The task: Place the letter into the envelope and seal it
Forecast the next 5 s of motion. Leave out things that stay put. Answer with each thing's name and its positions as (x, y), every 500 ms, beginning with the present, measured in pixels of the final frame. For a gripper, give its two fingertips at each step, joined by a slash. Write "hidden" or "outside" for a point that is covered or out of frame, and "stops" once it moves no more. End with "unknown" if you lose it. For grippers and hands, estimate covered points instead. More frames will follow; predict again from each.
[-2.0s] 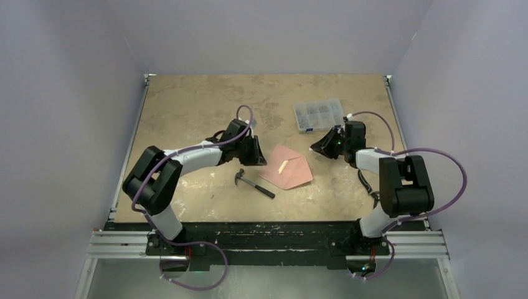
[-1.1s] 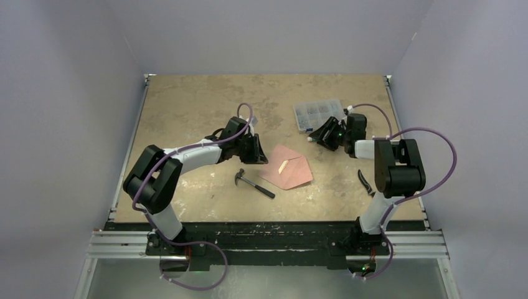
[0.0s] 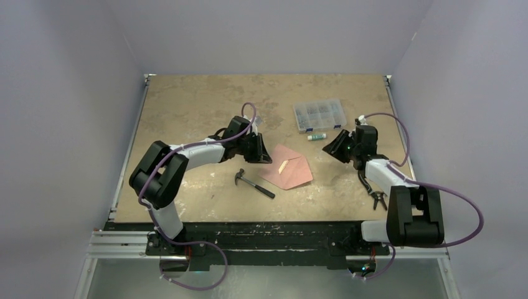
robot's left gripper: (270, 161)/(271, 161) (270, 161)/(271, 161) (271, 164)/(273, 164) (274, 170)/(275, 170) (274, 169)/(276, 169) (274, 169)/(276, 169) (275, 170)/(276, 169) (282, 171)/(283, 171) (286, 173)/(287, 173) (286, 173)/(286, 173) (284, 166)/(288, 165)
robot's right gripper: (324, 148)/(329, 151) (319, 158)/(323, 160) (322, 156)/(326, 158) (320, 157)/(324, 159) (313, 144)/(319, 147) (317, 136)/(322, 139) (324, 138)/(331, 141) (328, 147)/(335, 150) (327, 162)/(328, 163) (312, 164)/(312, 164) (306, 161)/(306, 161)

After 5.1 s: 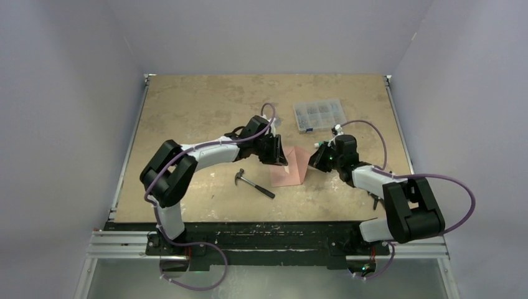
pink envelope: (290, 166) (286, 166) (282, 167) (282, 167) (279, 169) (274, 170) (268, 169) stops
robot's left gripper: (283, 163)/(287, 163) (272, 162)/(273, 162) (273, 161)/(273, 161) (272, 161)/(273, 161) (273, 160)/(273, 160) (273, 160)/(273, 160) (273, 161)/(273, 161) (270, 155)/(271, 155) (263, 162)/(263, 162) (260, 175)/(260, 175) (258, 176)/(259, 176)
robot's right gripper: (305, 161)/(306, 161) (292, 162)/(293, 162) (285, 163)/(286, 163) (274, 162)/(276, 162) (275, 165)/(277, 165) (277, 167)/(278, 167) (270, 173)/(271, 173) (271, 174)/(271, 174) (268, 171)/(268, 171) (266, 170)/(266, 170) (267, 165)/(269, 165)

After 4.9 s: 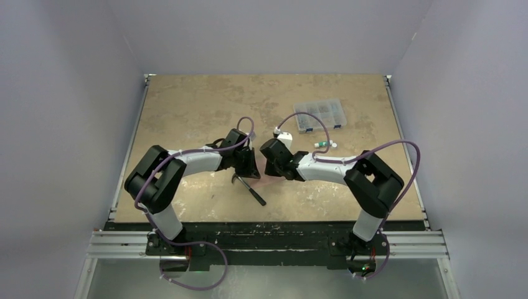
pink envelope: (266, 168) (265, 167) (265, 167) (264, 167) (265, 165) (266, 165) (266, 166) (266, 167) (266, 167) (270, 172) (271, 178)
robot's right gripper: (268, 168)/(270, 169) (266, 164)/(267, 164) (262, 165)/(263, 164) (262, 164)/(264, 164) (268, 161)/(270, 161) (262, 160)/(263, 159) (261, 165)/(262, 165) (263, 161)/(264, 160) (265, 161)/(265, 161) (271, 169)/(272, 168) (271, 172)/(272, 172)

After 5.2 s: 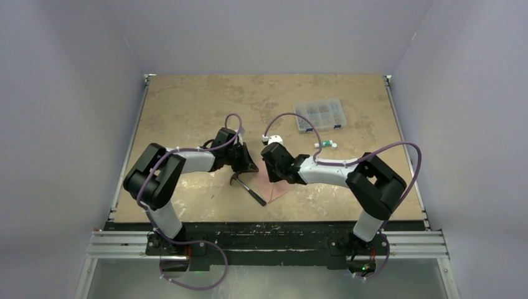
green and white glue stick: (323, 144) (323, 144) (323, 144) (323, 144) (323, 144) (323, 144) (323, 144) (323, 144) (323, 144) (323, 142) (292, 131)
robot's left gripper: (256, 169)/(257, 169) (257, 169)/(257, 169) (257, 169)/(258, 169) (258, 168)/(258, 168) (258, 146)/(265, 145) (229, 126)/(250, 127) (232, 112)/(253, 115) (232, 110)/(252, 111) (228, 113)/(249, 113) (226, 112)/(246, 113) (241, 109)/(259, 108)
robot's right gripper: (271, 175)/(272, 175) (267, 182)/(269, 181) (266, 185)/(270, 182) (268, 189)/(272, 187) (276, 159)/(285, 159) (320, 134)/(334, 141) (328, 128)/(333, 136) (327, 132)/(332, 140) (324, 141)/(328, 146) (324, 141)/(325, 143) (292, 129)/(293, 129)

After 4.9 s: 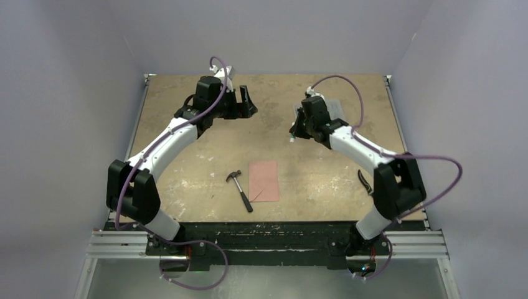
green and white glue stick: (293, 132) (284, 121) (278, 123) (272, 124) (268, 124) (263, 125) (262, 125) (267, 119) (273, 104) (271, 89) (271, 84)
robot's left gripper: (238, 110)/(256, 110) (262, 110)/(272, 110) (269, 122)/(275, 118) (269, 128)/(273, 124) (268, 128)/(270, 125) (262, 129)/(267, 123) (264, 129)/(265, 127) (265, 118)/(266, 116) (266, 100)/(267, 98) (267, 86)/(268, 85) (266, 84)/(267, 83)
robot's right gripper: (295, 131)/(296, 131) (282, 121)/(283, 120) (273, 121)/(274, 119) (272, 126)/(274, 124) (272, 128)/(273, 126) (268, 129)/(269, 127) (264, 130)/(266, 128) (263, 129)/(278, 113) (287, 100)/(298, 107) (276, 77)/(275, 92) (273, 75)/(272, 88)

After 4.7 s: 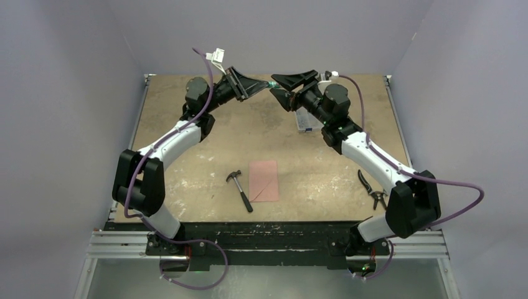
green and white glue stick: (271, 84) (271, 84) (270, 85) (268, 91) (265, 96) (264, 101) (264, 99) (265, 97) (264, 98) (263, 97) (262, 85)
robot's left gripper: (267, 83)/(268, 83) (266, 83)/(267, 82) (265, 84)/(266, 84) (258, 93)/(265, 94) (264, 102)/(266, 105) (266, 102)/(266, 102) (266, 96)/(267, 97) (266, 98)/(267, 99) (266, 100)/(267, 101) (267, 101)/(267, 102) (265, 82)/(266, 82)
robot's right gripper: (274, 76)/(272, 88) (273, 74)/(272, 86) (272, 78)/(272, 82) (270, 83)/(272, 85) (261, 85)/(264, 85) (259, 90)/(262, 90) (263, 85)/(271, 85) (266, 85)/(268, 85) (262, 90)/(263, 89) (257, 92)/(266, 88) (269, 98)/(274, 98)

